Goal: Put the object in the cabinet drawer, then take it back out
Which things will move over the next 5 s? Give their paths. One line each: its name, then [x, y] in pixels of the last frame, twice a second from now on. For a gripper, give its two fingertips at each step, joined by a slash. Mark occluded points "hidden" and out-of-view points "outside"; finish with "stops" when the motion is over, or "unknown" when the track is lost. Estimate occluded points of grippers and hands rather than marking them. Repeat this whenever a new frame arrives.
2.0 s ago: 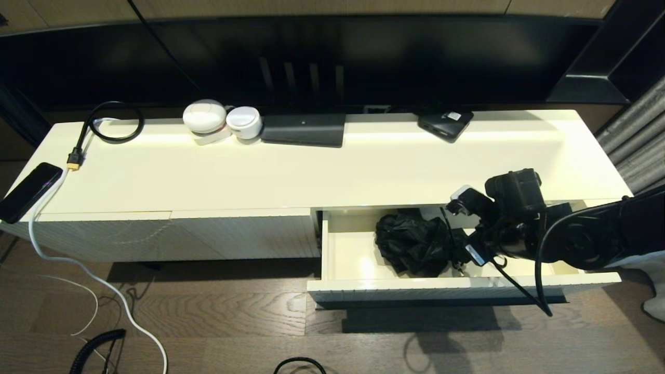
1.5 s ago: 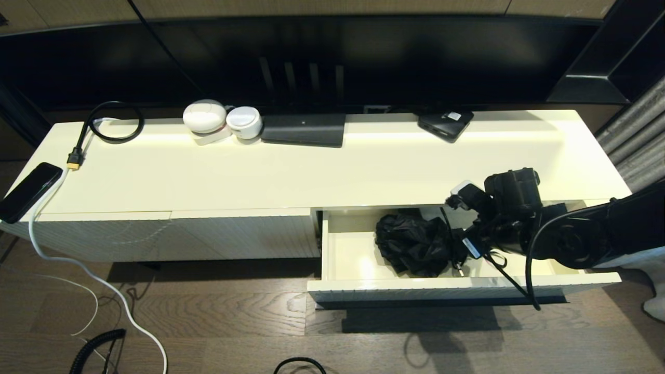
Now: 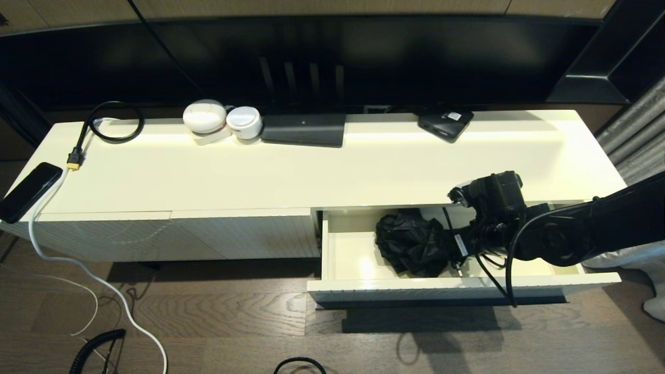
thin black cable: [454, 240] [454, 240] [454, 238] [455, 237] [462, 234] [468, 232] [474, 228] [478, 216] [459, 203] [429, 193] [406, 184]
robot's right gripper: [445, 242]/[489, 228] [442, 241]/[484, 228] [443, 237]/[485, 225] [446, 236]/[477, 227] [460, 233]/[461, 233] [463, 229]/[464, 229] [473, 218]/[474, 218] [475, 212]/[477, 211] [450, 183]/[452, 182] [416, 167]/[417, 166] [392, 173]/[393, 172]

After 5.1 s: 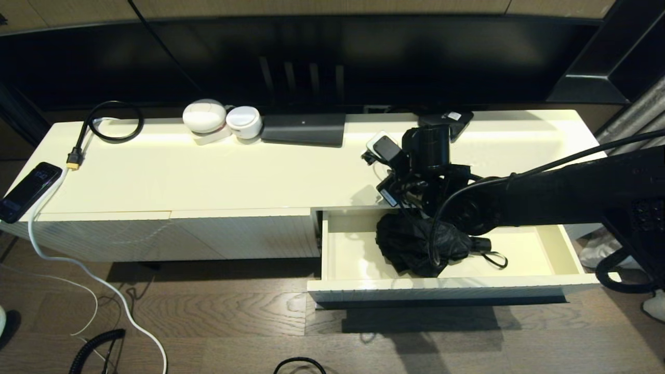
robot's right gripper: [389, 172]/[390, 171] [384, 164]/[386, 163] [377, 167]/[400, 149] [408, 194]/[441, 160] [474, 246]/[492, 191] [494, 257]/[495, 198] [471, 270]/[467, 216] [463, 271]/[460, 219] [468, 284]/[462, 232] [457, 275]/[455, 227] [449, 270]/[449, 224]

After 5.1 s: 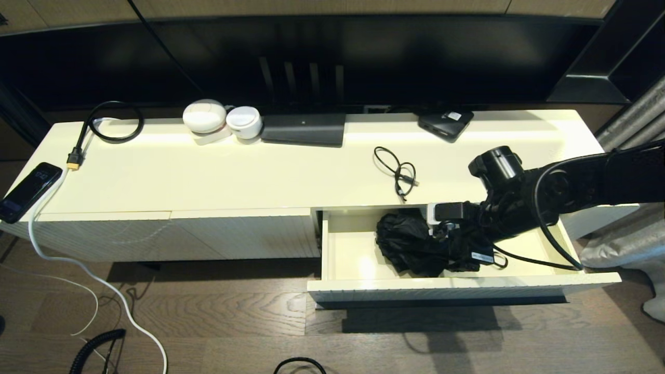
black folding umbrella: [426, 243] [426, 243] [426, 243] [426, 244] [426, 245] [430, 246] [439, 247] [458, 242] [489, 225] [518, 194] [509, 169]
robot's right gripper: [448, 270]/[448, 225] [442, 273]/[443, 229] [437, 275]/[438, 231] [434, 272]/[436, 239] [432, 258]/[432, 257] [438, 257]/[438, 256] [452, 246]/[452, 245] [478, 233]/[478, 232] [519, 209]/[519, 208] [569, 156]/[570, 154] [547, 130]/[548, 129]

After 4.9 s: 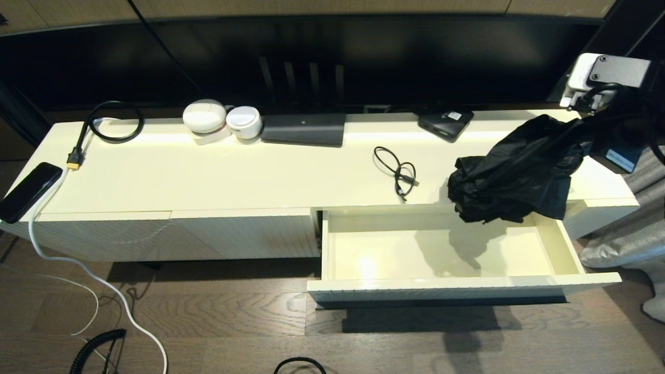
black folding umbrella: [519, 171] [481, 162] [470, 163] [469, 165] stops
robot's right gripper: [559, 135]/[560, 133] [509, 129]/[510, 128] [485, 138]/[486, 137] [496, 140]/[497, 139] [491, 150]/[507, 131] [475, 151]/[503, 117] [486, 180]/[516, 134] [519, 248]/[534, 206] [531, 327]/[531, 325] [512, 361]/[512, 359] [483, 351]/[483, 349]

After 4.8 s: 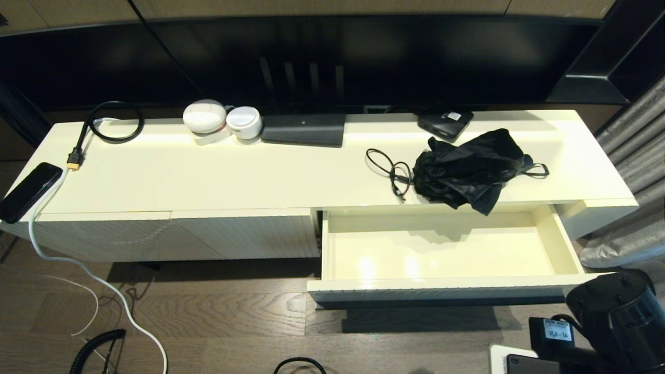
cream drawer with black handle: [449, 253] [449, 253] [449, 253] [449, 253] [448, 251] [446, 243] [443, 230] [439, 217] [436, 206] [434, 199] [433, 197]
robot's right gripper: [496, 359]/[496, 357] [471, 341]/[471, 340] [461, 324]/[461, 322] [451, 310]/[451, 309] [445, 293]/[445, 292] [439, 283]/[439, 282] [432, 266]/[432, 265] [426, 249]/[427, 249] [425, 238]/[426, 237] [425, 226]/[425, 225] [428, 222]/[428, 222]

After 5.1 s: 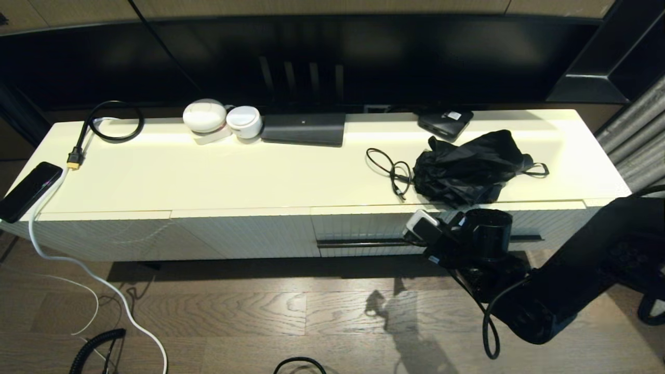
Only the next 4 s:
robot's right gripper: [433, 223]/[434, 222] [472, 215]/[473, 214] [623, 212]/[624, 211] outside outside outside outside outside outside

